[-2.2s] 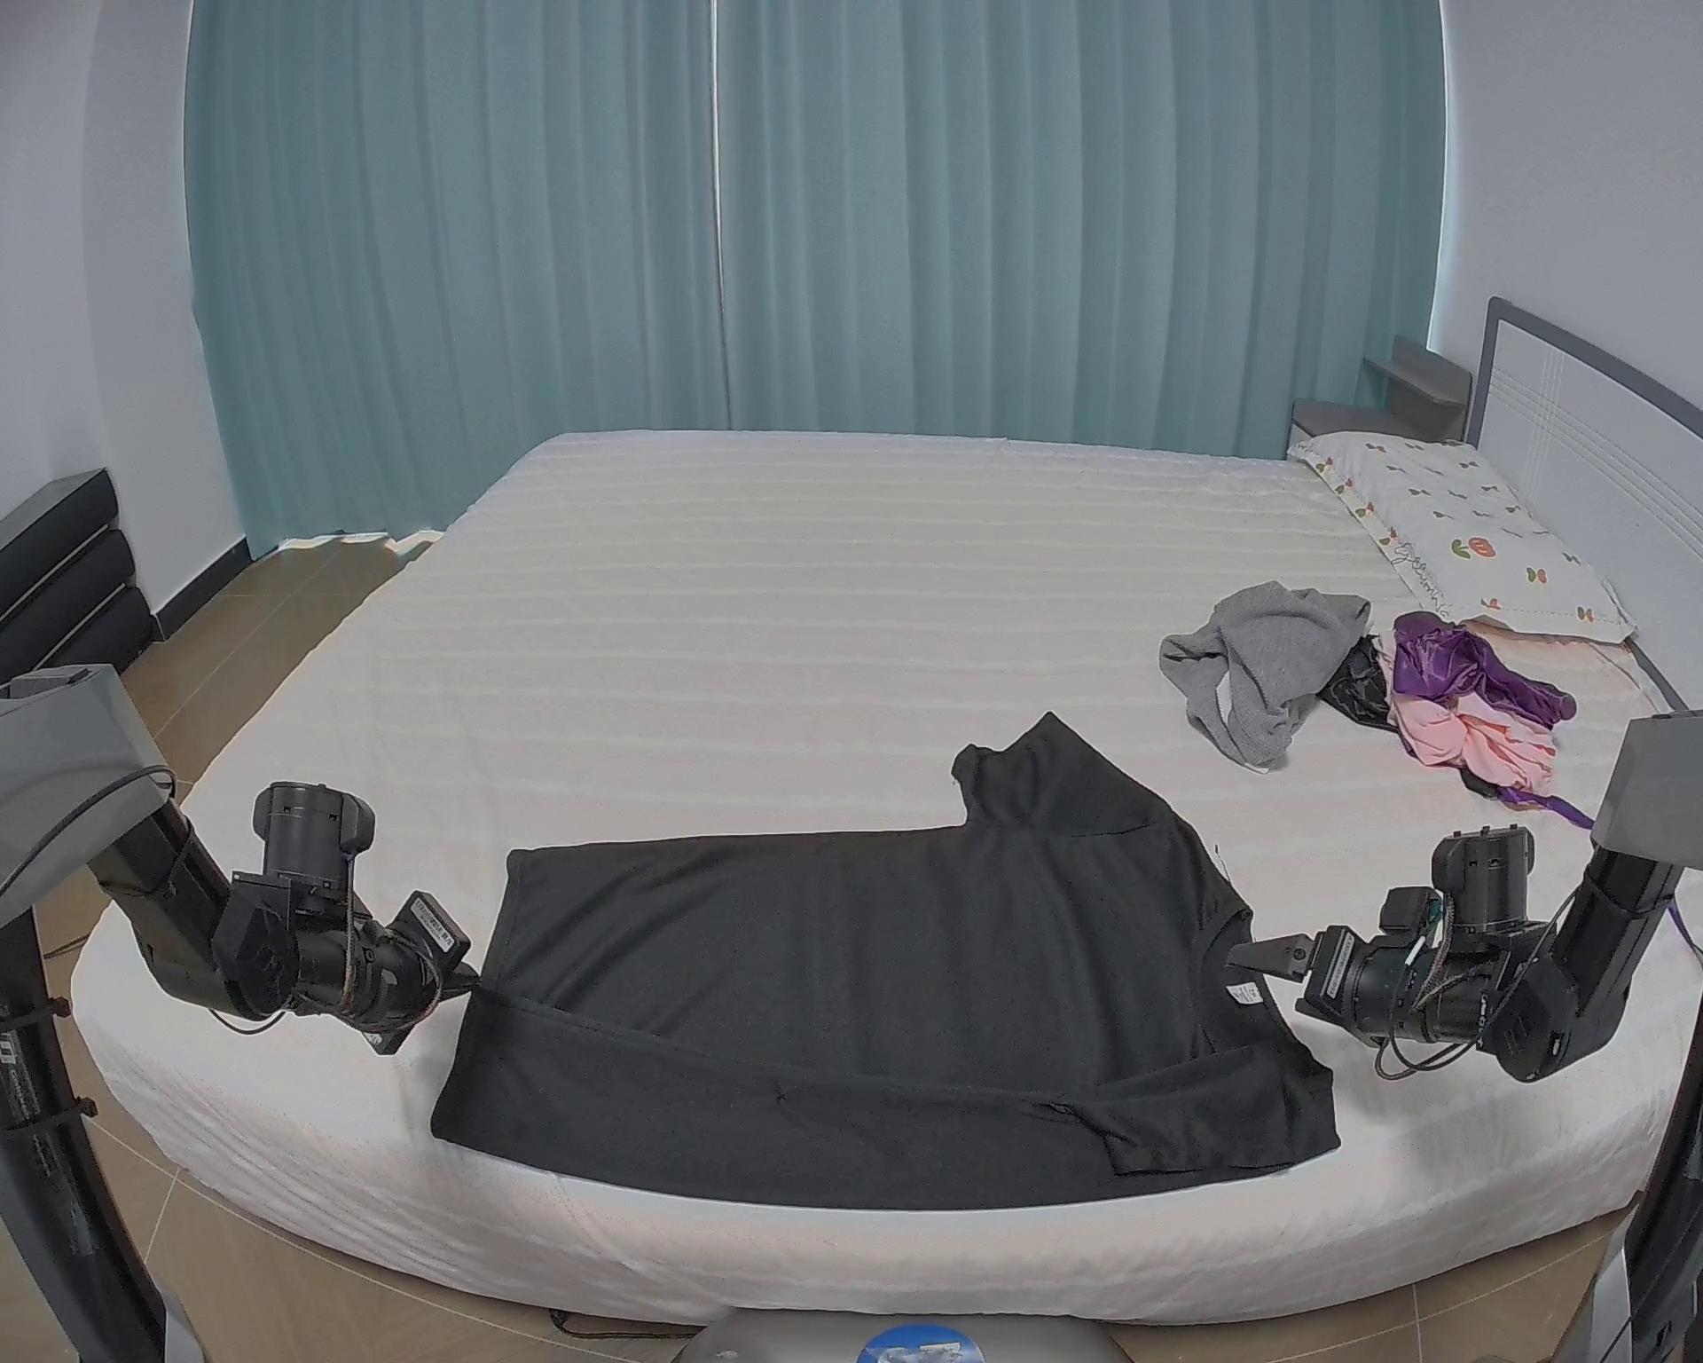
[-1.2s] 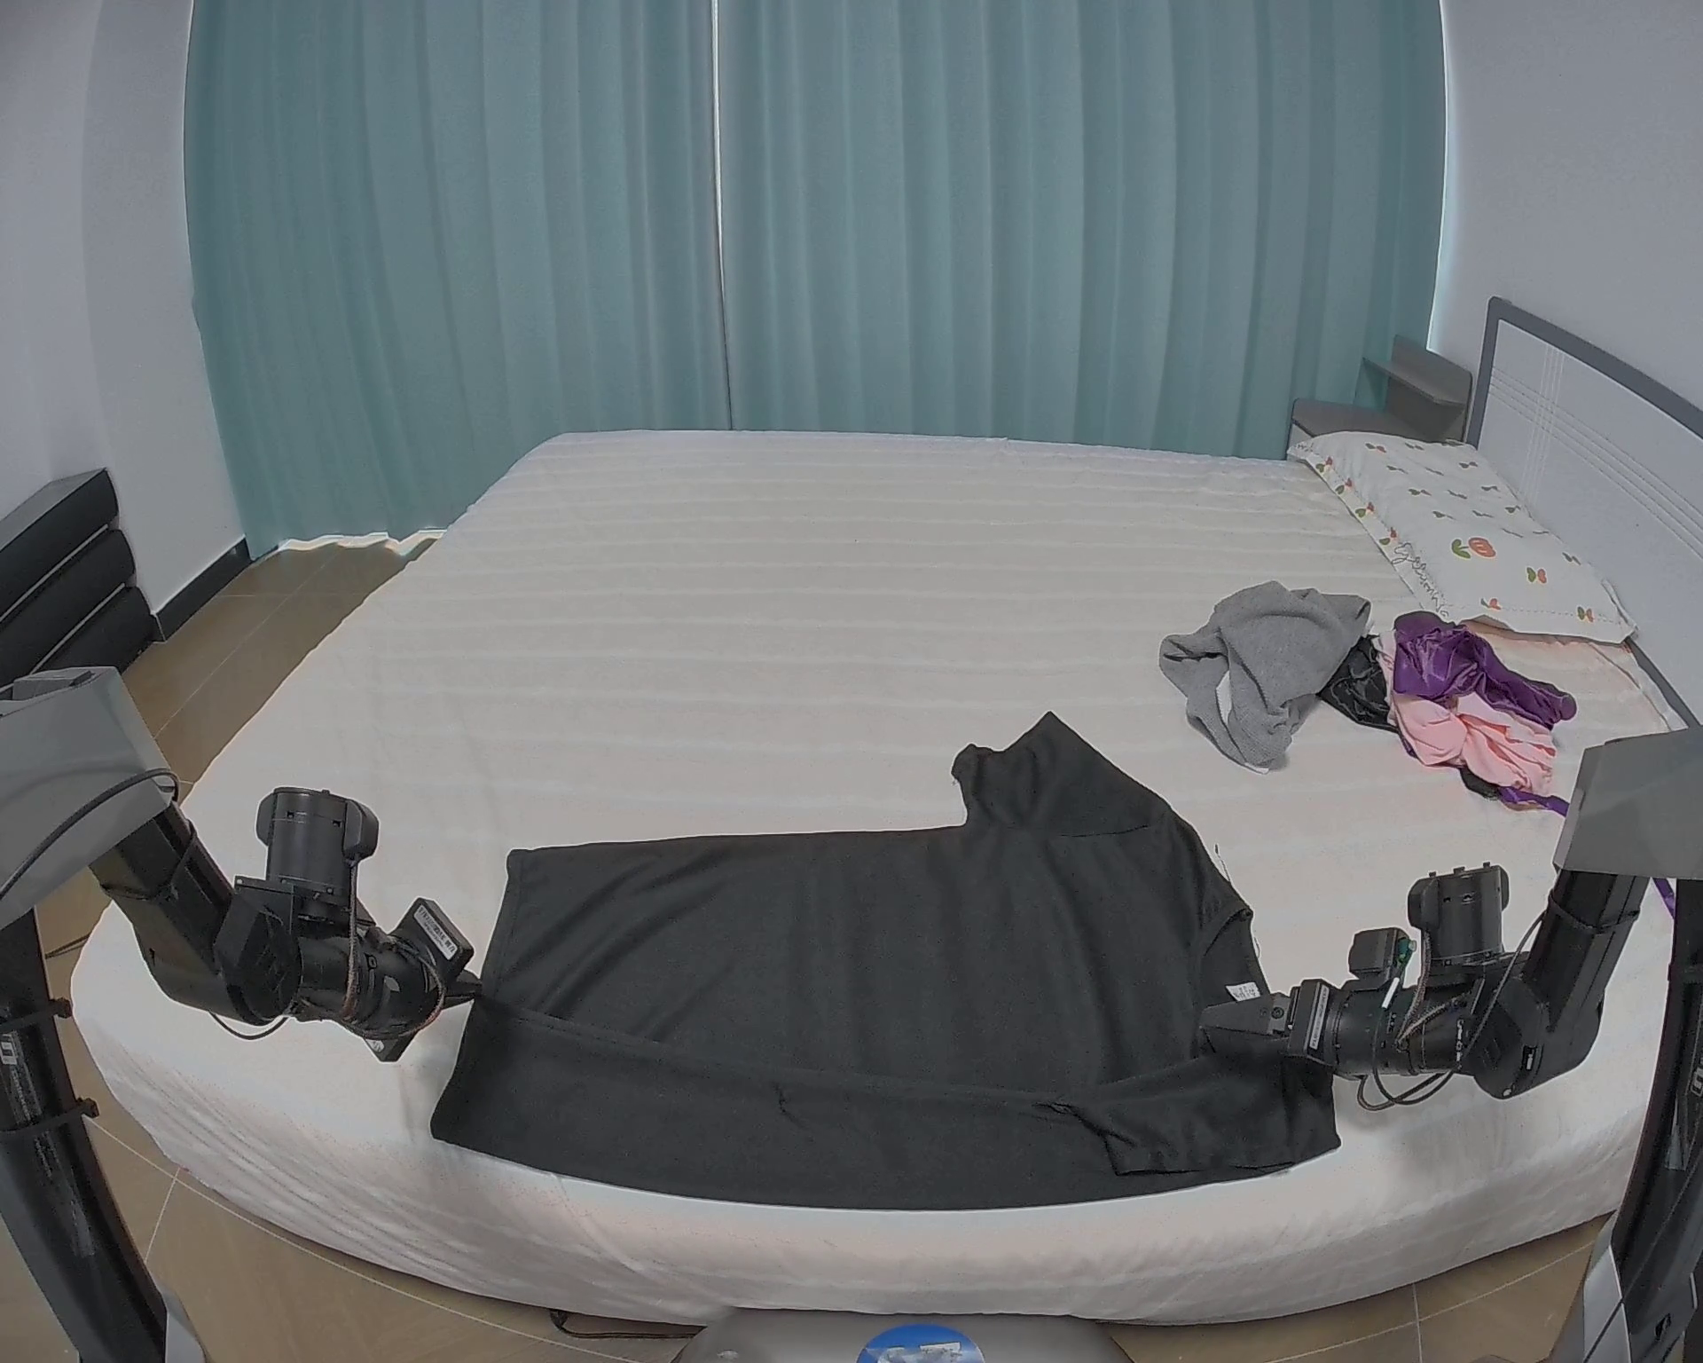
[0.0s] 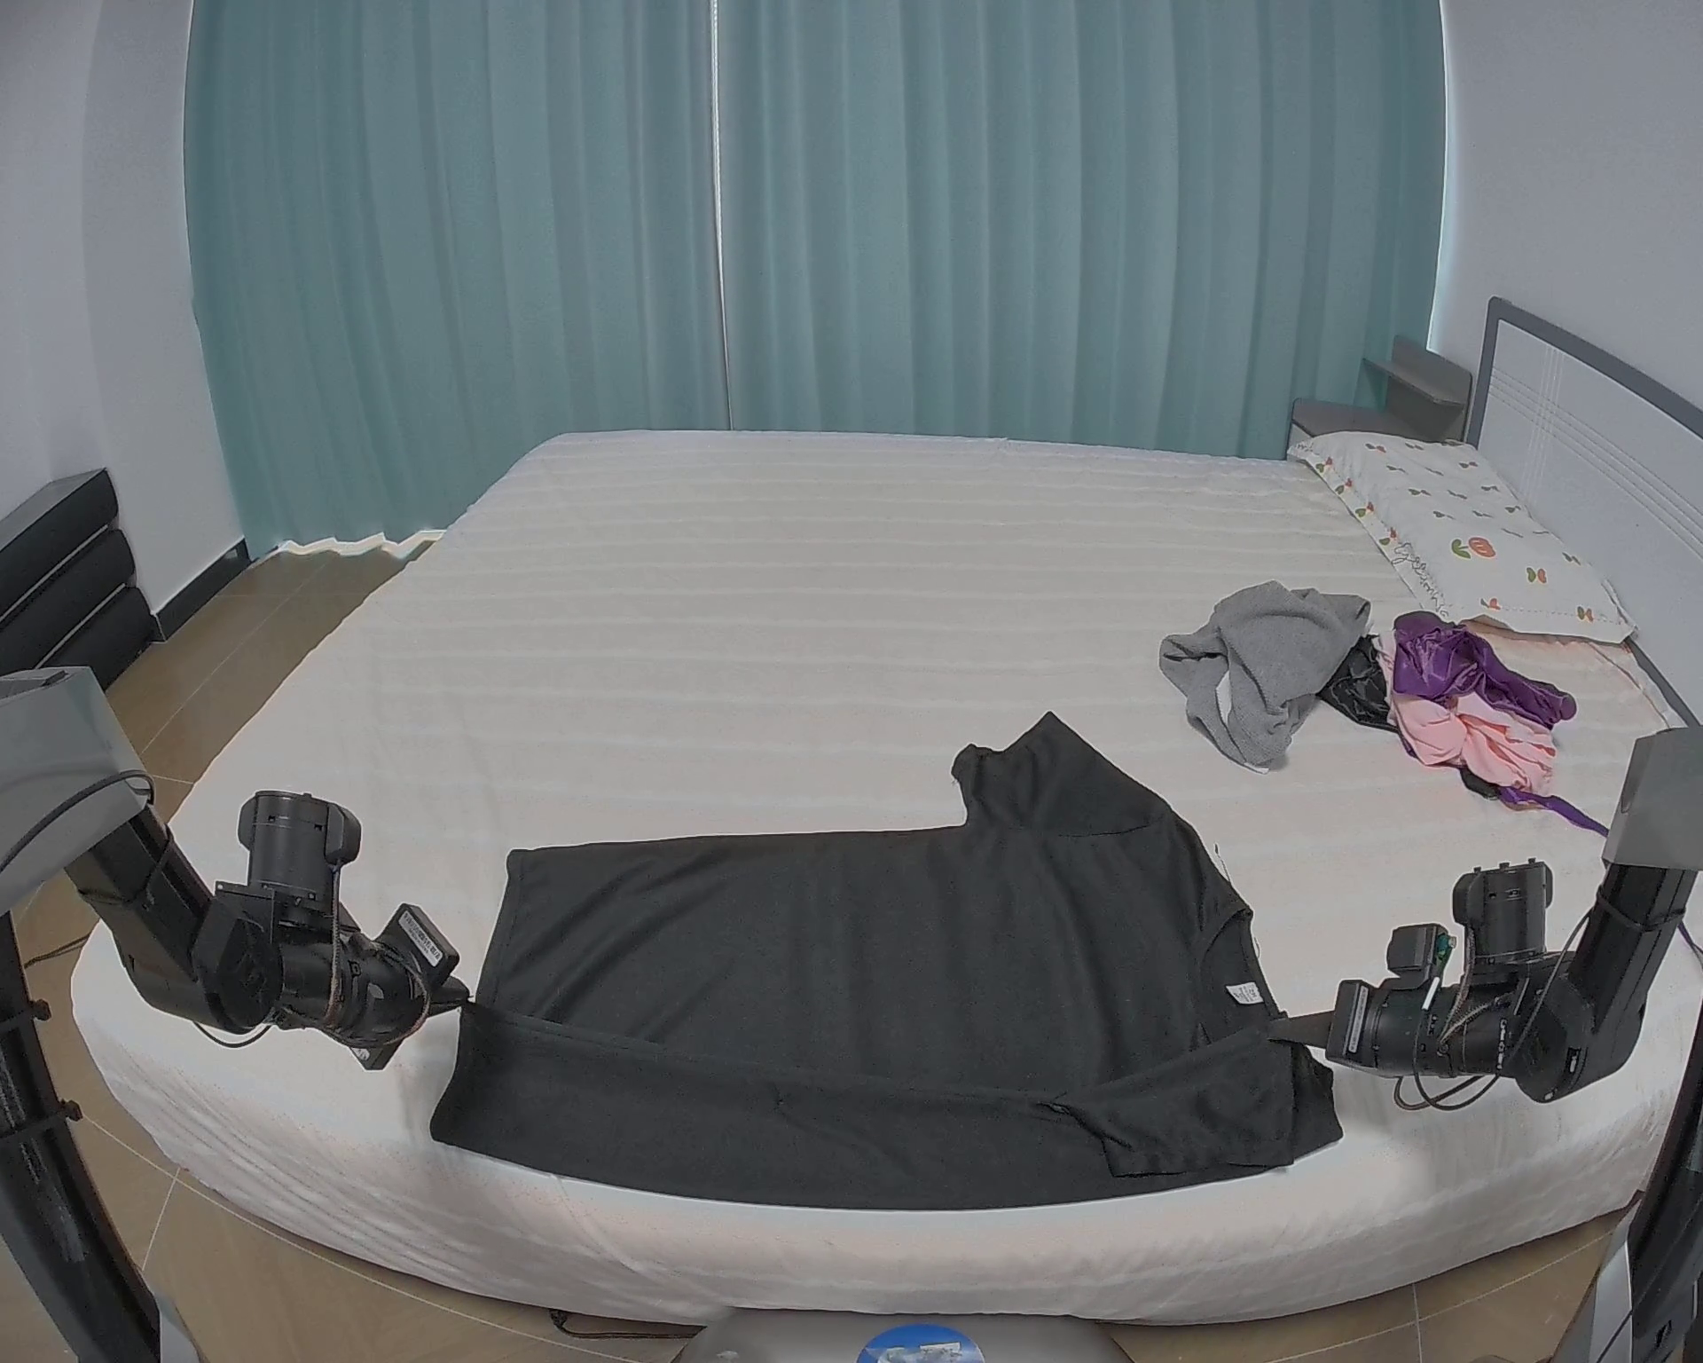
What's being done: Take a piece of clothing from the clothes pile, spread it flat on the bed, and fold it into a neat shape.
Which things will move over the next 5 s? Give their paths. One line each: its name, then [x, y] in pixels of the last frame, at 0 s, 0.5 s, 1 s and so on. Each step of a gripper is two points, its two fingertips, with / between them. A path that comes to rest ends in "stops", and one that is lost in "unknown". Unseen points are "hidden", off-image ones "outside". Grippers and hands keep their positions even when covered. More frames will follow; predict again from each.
black T-shirt: [899, 996] [899, 993] [899, 989] [899, 986] [899, 984] [899, 982] [899, 982] [899, 982] [899, 993] [899, 1025] [899, 1033]
robot's left gripper: [460, 999]/[464, 994] [443, 1003]/[446, 998] [415, 1002]/[419, 997] [426, 988]/[430, 982] [442, 980]/[445, 975] [456, 989]/[459, 984] [458, 1001]/[467, 988] [434, 1037]/[494, 943] [438, 1025]/[490, 924] [433, 1005]/[484, 902] [445, 905]/[499, 809]
robot's right gripper: [1274, 1030]/[1277, 1031] [1309, 1021]/[1312, 1022] [1343, 1015]/[1346, 1016] [1333, 993]/[1335, 994] [1301, 985]/[1304, 986] [1282, 985]/[1285, 986] [1269, 999]/[1273, 1001] [1242, 967]/[1298, 992] [1247, 961]/[1298, 996] [1249, 930]/[1304, 969] [1218, 882]/[1277, 938]

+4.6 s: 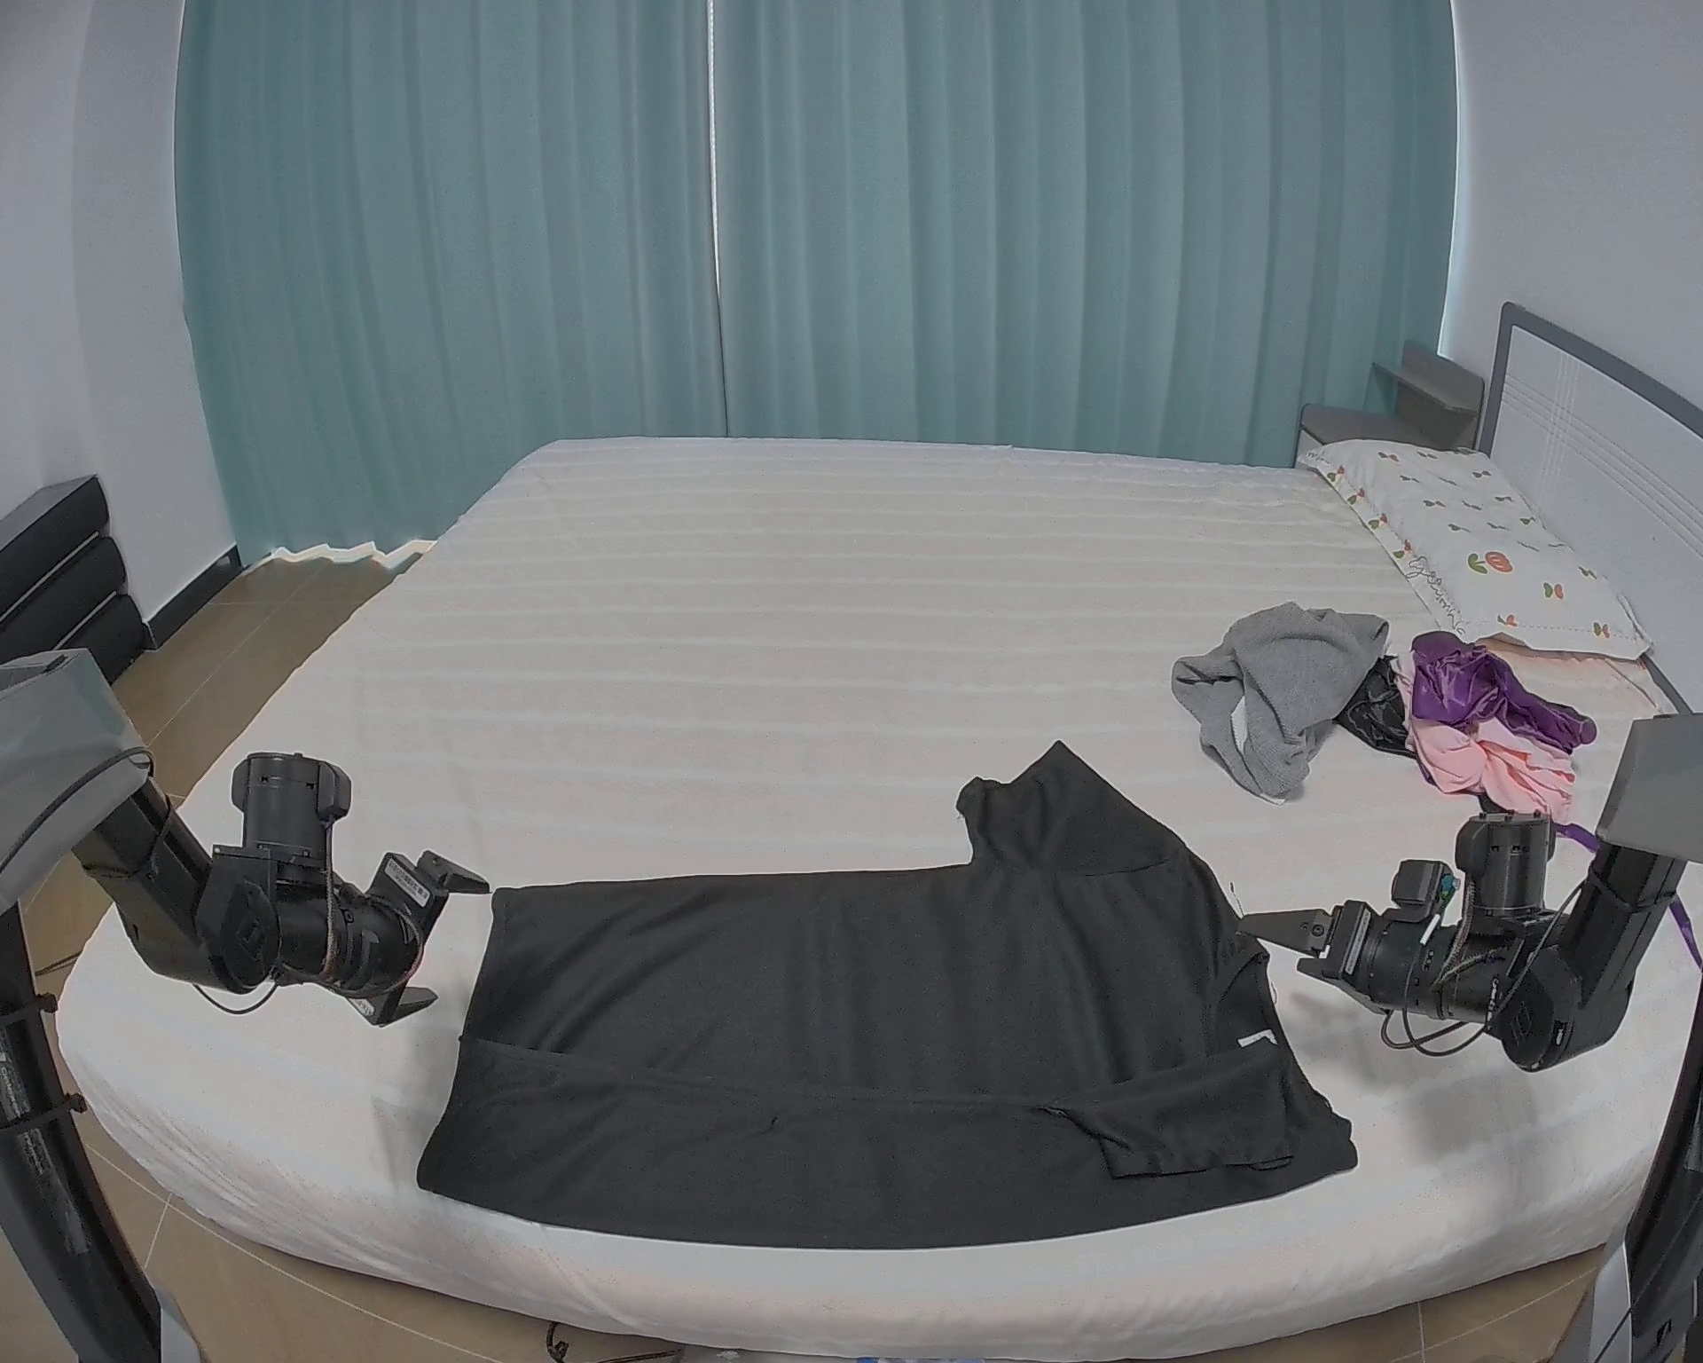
robot's left gripper: [433, 995]/[484, 892] [454, 892]/[514, 804] [491, 885]/[559, 820] [489, 904]/[558, 841] [513, 880]/[517, 877] [500, 855]/[503, 851] [499, 859]/[502, 855] [499, 861]/[503, 857] [499, 861]/[503, 857] [497, 852]/[501, 847] [480, 821]/[483, 816]
robot's right gripper: [1244, 926]/[1302, 966] [1216, 882]/[1274, 941] [1206, 915]/[1265, 973] [1201, 926]/[1261, 984] [1201, 927]/[1261, 984] [1182, 891]/[1245, 946] [1141, 795]/[1208, 850] [1118, 769]/[1188, 820] [1117, 802]/[1176, 843] [1164, 831]/[1168, 833] [1185, 805]/[1189, 807]

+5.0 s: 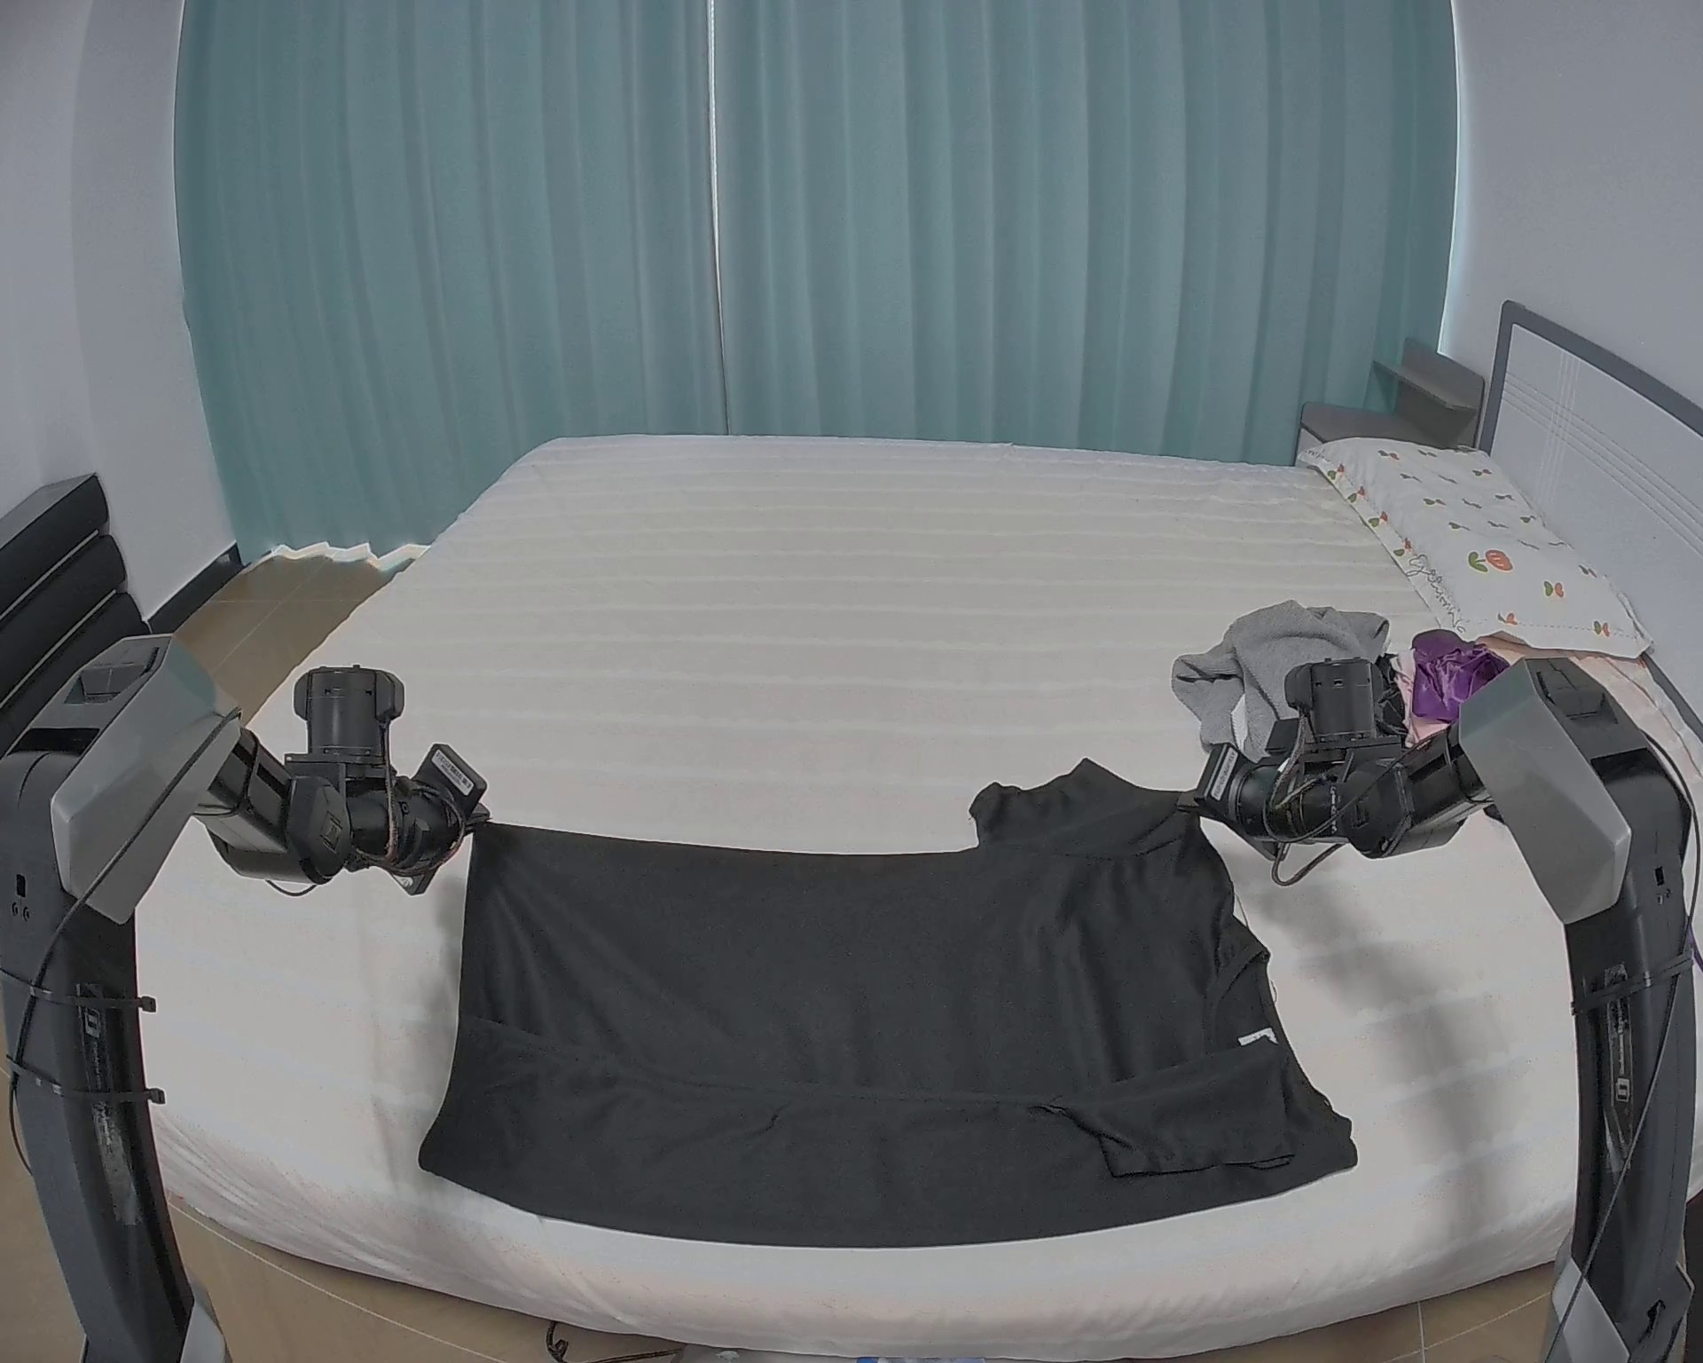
black T-shirt: [884, 1020] [876, 1012] [878, 1009] [881, 1014] [881, 1033] [884, 1065] [887, 1080] stops
robot's left gripper: [480, 821]/[483, 816] [460, 808]/[463, 803] [457, 811]/[460, 806] [456, 820]/[459, 815] [451, 840]/[455, 835] [449, 891]/[453, 886] [452, 958]/[456, 954] [453, 991]/[458, 988] [415, 1020]/[490, 955] [441, 960]/[518, 892] [494, 946]/[515, 929]
robot's right gripper: [1185, 805]/[1189, 807] [1205, 774]/[1209, 777] [1216, 762]/[1219, 765] [1218, 781]/[1222, 784] [1243, 833]/[1247, 837] [1257, 906]/[1261, 909] [1264, 997]/[1267, 999] [1261, 1029]/[1265, 1031] [1235, 998]/[1300, 1025] [1230, 920]/[1299, 982] [1227, 919]/[1293, 983]

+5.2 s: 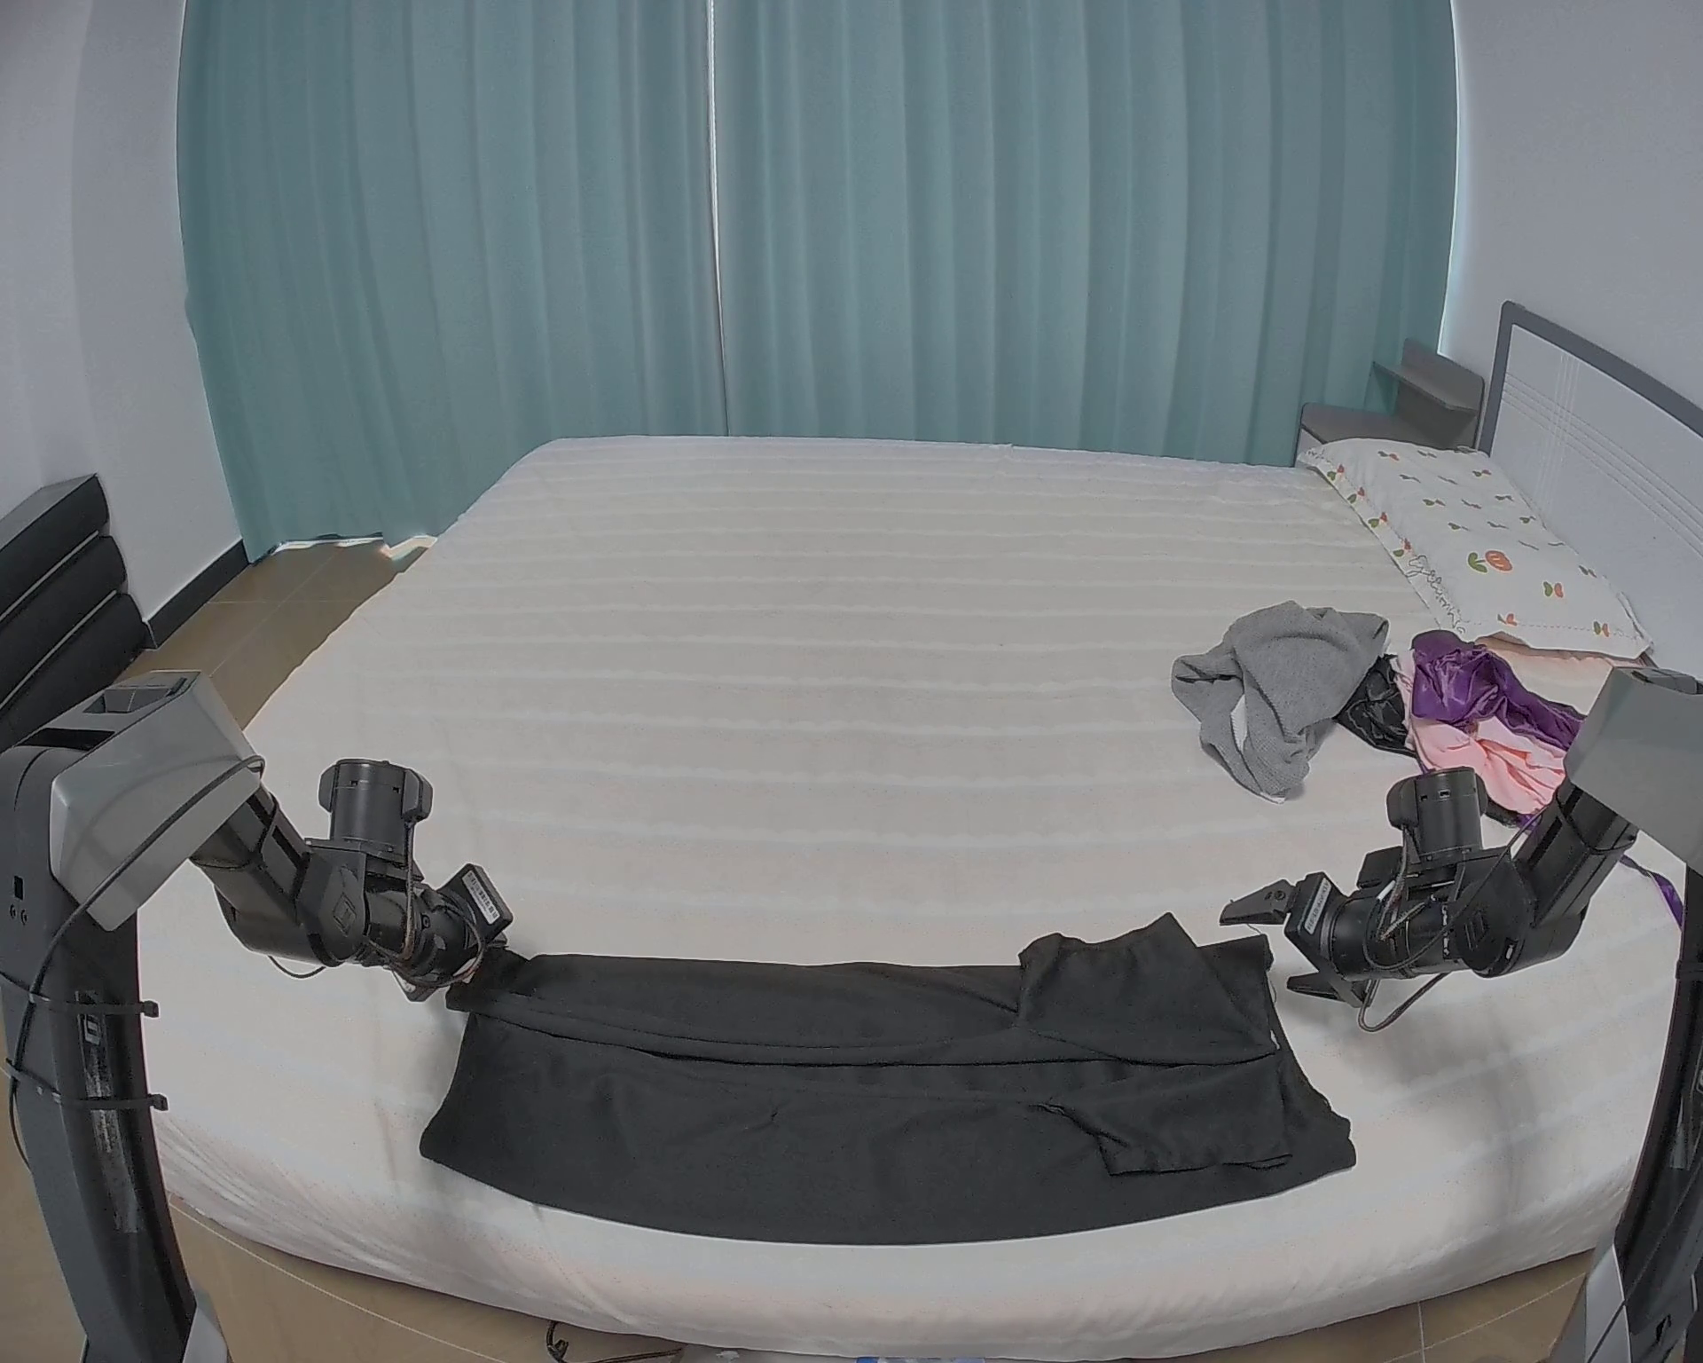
black T-shirt: [889, 1089] [884, 1083] [885, 1085] [888, 1083] [889, 1078] [889, 1078] [889, 1054] [889, 1025] stops
robot's left gripper: [498, 945]/[502, 941] [461, 918]/[465, 913] [461, 915]/[464, 910] [463, 918]/[467, 913] [466, 914]/[470, 910] [448, 970]/[510, 883] [441, 1002]/[505, 914] [460, 983]/[537, 924] [478, 1012]/[559, 971] [451, 1051]/[533, 1017] [470, 1058]/[474, 1056]
robot's right gripper: [1225, 919]/[1290, 982] [1215, 918]/[1280, 981] [1208, 915]/[1272, 977] [1256, 925]/[1261, 930] [1258, 906]/[1271, 920] [1237, 883]/[1297, 952] [1241, 845]/[1301, 922] [1225, 881]/[1285, 956] [1217, 897]/[1278, 972] stops

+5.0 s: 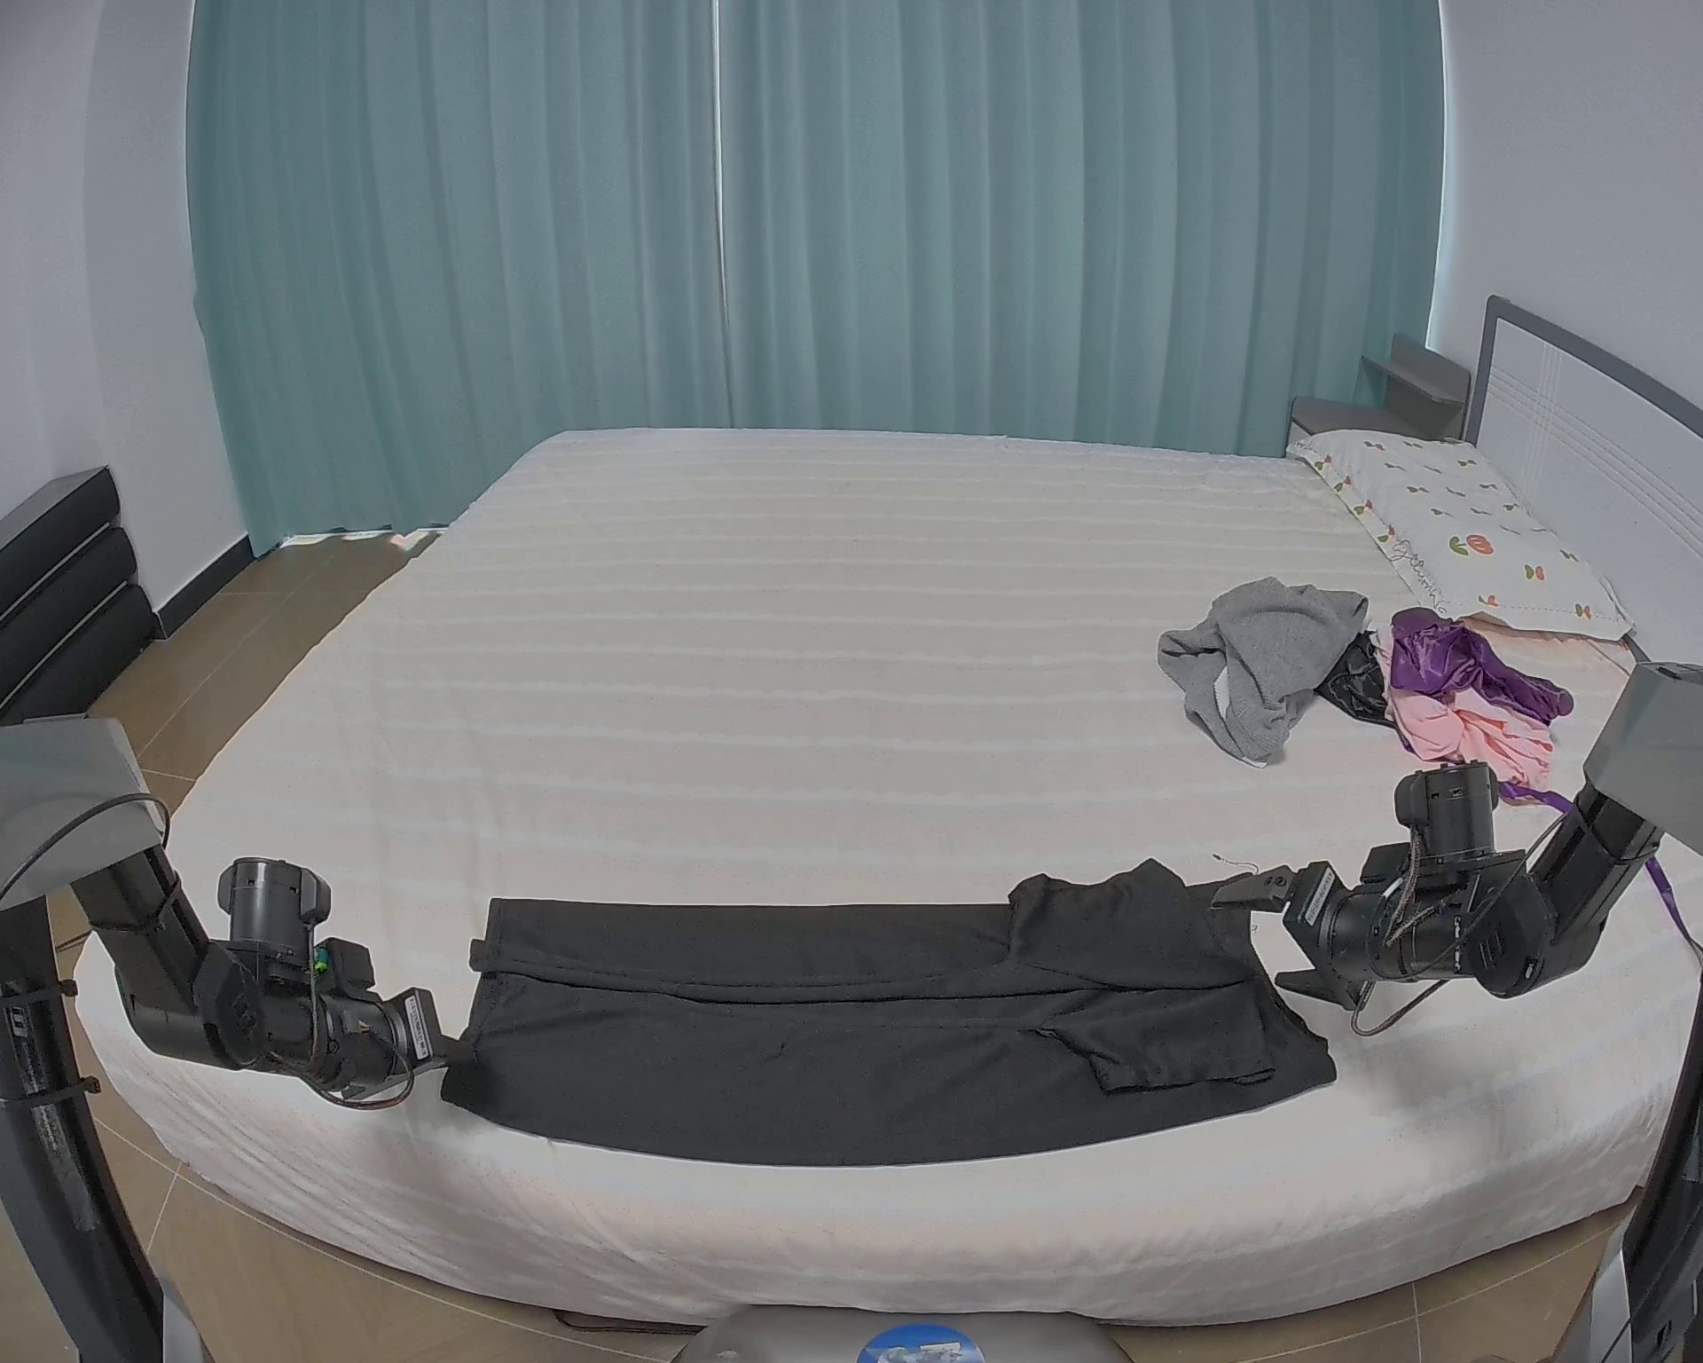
robot's left gripper: [470, 1058]/[474, 1056] [445, 1093]/[450, 1091] [410, 1099]/[483, 1072] [420, 1015]/[498, 952] [484, 981]/[497, 970] [479, 937]/[483, 932] [479, 928]/[484, 923] [478, 922]/[483, 917] [473, 878]/[477, 873] [458, 798]/[462, 792] [460, 932]/[464, 927]
robot's right gripper: [1218, 903]/[1279, 978] [1218, 904]/[1279, 979] [1218, 907]/[1279, 982] [1217, 905]/[1278, 981] [1226, 889]/[1285, 970] [1207, 902]/[1280, 976] [1195, 921]/[1259, 981] [1231, 947]/[1235, 950] [1238, 881]/[1241, 885] [1236, 760]/[1239, 765] [1236, 881]/[1240, 885]

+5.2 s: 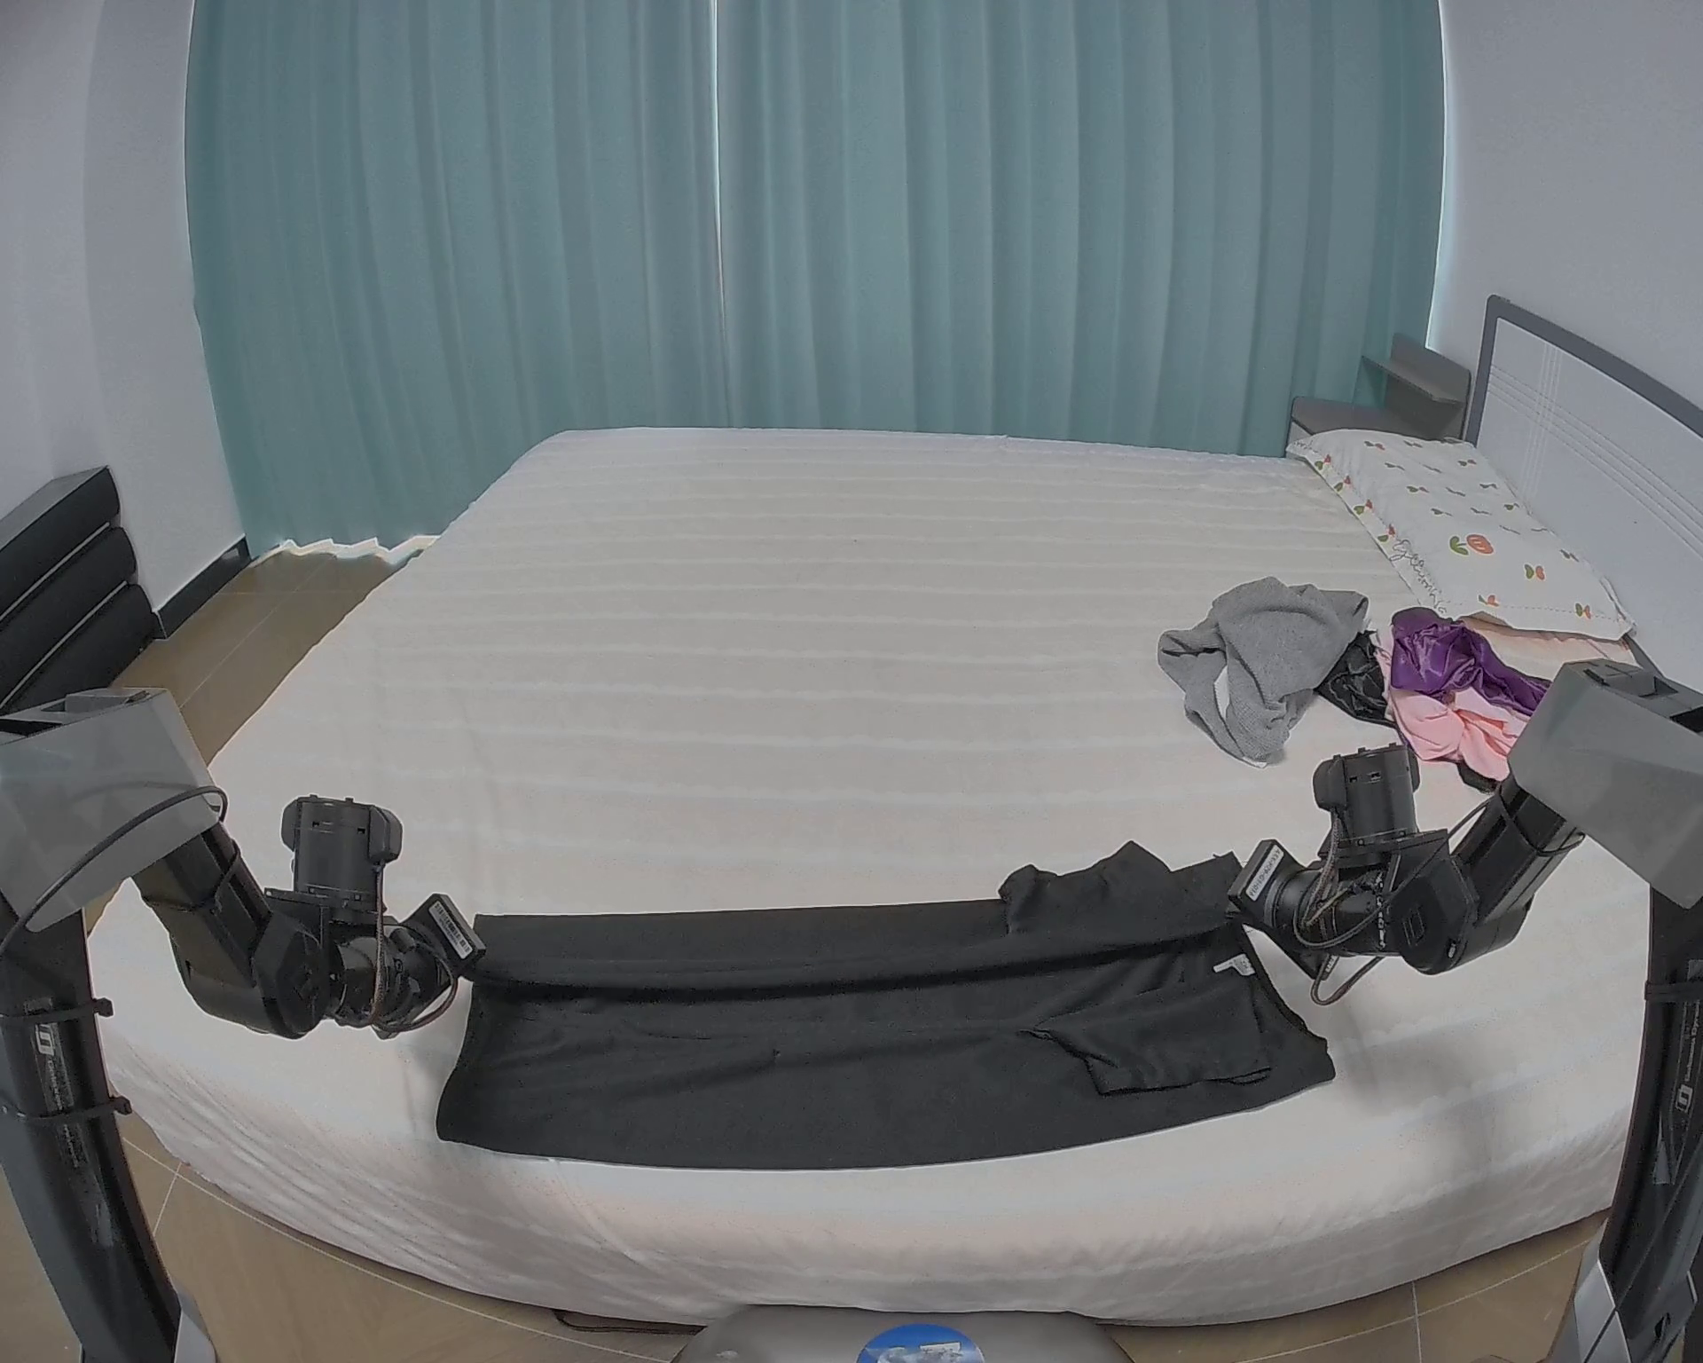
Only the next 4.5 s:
robot's left gripper: [460, 968]/[465, 964] [463, 1017]/[478, 1004] [433, 997]/[511, 926] [461, 948]/[535, 876] [489, 917]/[493, 913] [487, 919]/[492, 914] [485, 925]/[497, 912] [450, 951]/[514, 870] stops
robot's right gripper: [1236, 911]/[1240, 915] [1235, 947]/[1239, 951] [1208, 838]/[1278, 910] [1201, 823]/[1261, 901] [1200, 824]/[1259, 899] [1225, 854]/[1234, 866] [1234, 860]/[1244, 871] [1218, 825]/[1273, 903] stops

